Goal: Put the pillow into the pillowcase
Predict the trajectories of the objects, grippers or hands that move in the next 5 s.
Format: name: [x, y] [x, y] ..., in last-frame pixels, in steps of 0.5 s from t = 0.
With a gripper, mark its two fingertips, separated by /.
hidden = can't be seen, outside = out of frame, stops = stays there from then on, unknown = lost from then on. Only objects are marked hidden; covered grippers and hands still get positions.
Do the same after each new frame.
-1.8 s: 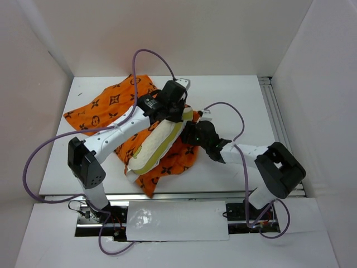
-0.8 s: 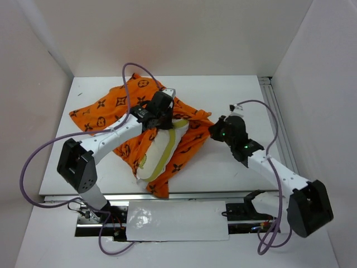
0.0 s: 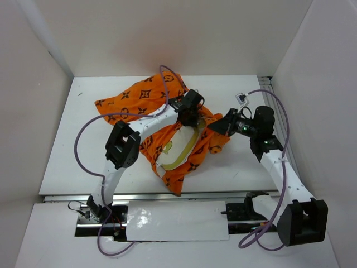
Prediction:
white pillow with yellow-green stripe: [177, 143] [173, 143] [173, 144] [177, 146] [177, 146] [186, 140] [189, 136] [190, 134] [190, 134] [190, 131] [191, 122]
orange patterned pillowcase: [164, 124] [163, 123] [164, 123] [167, 125] [166, 125] [168, 120] [169, 117] [169, 117] [170, 117] [170, 115] [169, 112]
robot's left gripper: [192, 125]/[192, 125] [186, 122]/[188, 122] [176, 113]/[194, 114] [165, 136]/[182, 143] [172, 150]/[176, 152] [183, 144]/[183, 144] [188, 136]/[188, 136] [189, 136]/[189, 136] [189, 135]/[189, 135] [189, 134]/[189, 134] [187, 119]/[187, 119]
robot's right gripper: [208, 125]/[208, 125] [209, 121]/[209, 121] [214, 126]/[214, 126] [215, 137]/[224, 139] [201, 166]/[211, 167] [195, 155]/[204, 157] [199, 144]/[206, 147] [202, 143]/[210, 146] [201, 148]/[209, 151] [204, 147]/[204, 147] [210, 139]/[210, 139]

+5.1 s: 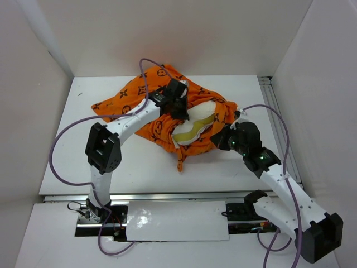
white pillow with yellow-green stripe: [191, 120] [189, 122] [189, 126] [190, 127] [191, 125] [194, 128] [196, 131] [196, 131] [196, 131] [196, 130] [194, 129]
orange patterned pillowcase: [168, 111] [168, 111] [169, 114] [170, 114] [173, 116] [176, 118] [178, 119] stops
robot's left gripper: [187, 118]/[187, 118] [189, 123]/[189, 123] [182, 129]/[198, 130] [177, 144]/[184, 146] [195, 148]/[195, 148] [201, 149]/[205, 150] [162, 136]/[179, 137] [189, 147]/[199, 150] [190, 142]/[199, 144] [191, 143]/[199, 145] [193, 140]/[201, 142]
robot's right gripper: [211, 137]/[211, 137] [205, 137]/[205, 137] [209, 138]/[209, 138] [212, 139]/[212, 139] [211, 140]/[211, 140] [216, 133]/[216, 133] [220, 143]/[232, 147] [219, 139]/[226, 140] [209, 144]/[218, 144] [208, 140]/[215, 140] [210, 134]/[210, 134]

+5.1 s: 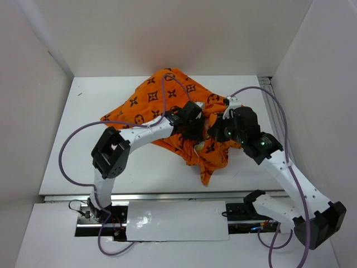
orange patterned pillowcase: [178, 119] [179, 119] [179, 122] [179, 122] [179, 122] [179, 123] [179, 125] [181, 125] [180, 133] [175, 146] [175, 146]
robot's left gripper: [193, 137]/[202, 139] [196, 140]/[203, 140] [189, 124]/[189, 124] [196, 134]/[196, 134] [195, 131]/[195, 131] [205, 158]/[209, 161] [179, 131]/[196, 137] [153, 102]/[156, 101] [150, 126]/[150, 126] [130, 145]/[148, 139] [106, 130]/[120, 119]
robot's right gripper: [208, 131]/[208, 131] [202, 122]/[202, 122] [202, 121]/[220, 121] [206, 126]/[223, 126] [205, 113]/[213, 117] [224, 109]/[234, 113] [221, 122]/[238, 129] [214, 130]/[231, 135] [209, 129]/[225, 132] [218, 113]/[236, 115] [217, 103]/[235, 105]

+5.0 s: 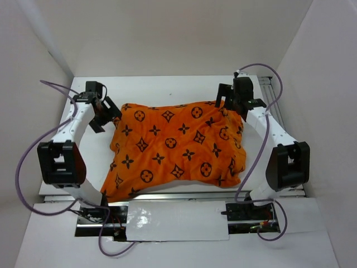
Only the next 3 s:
orange patterned pillowcase: [175, 146] [175, 146] [175, 146] [172, 126] [167, 92] [169, 145] [169, 145]
robot's left gripper: [105, 130]/[120, 119] [113, 122]/[125, 111] [133, 122]/[133, 122] [111, 65]/[111, 65] [100, 109]/[106, 103] [84, 138]/[97, 123] [104, 152]/[117, 138]
robot's right gripper: [217, 102]/[235, 105] [217, 96]/[235, 100] [211, 106]/[224, 109] [223, 61]/[223, 61] [241, 86]/[256, 92] [253, 107]/[269, 118] [229, 114]/[245, 120]

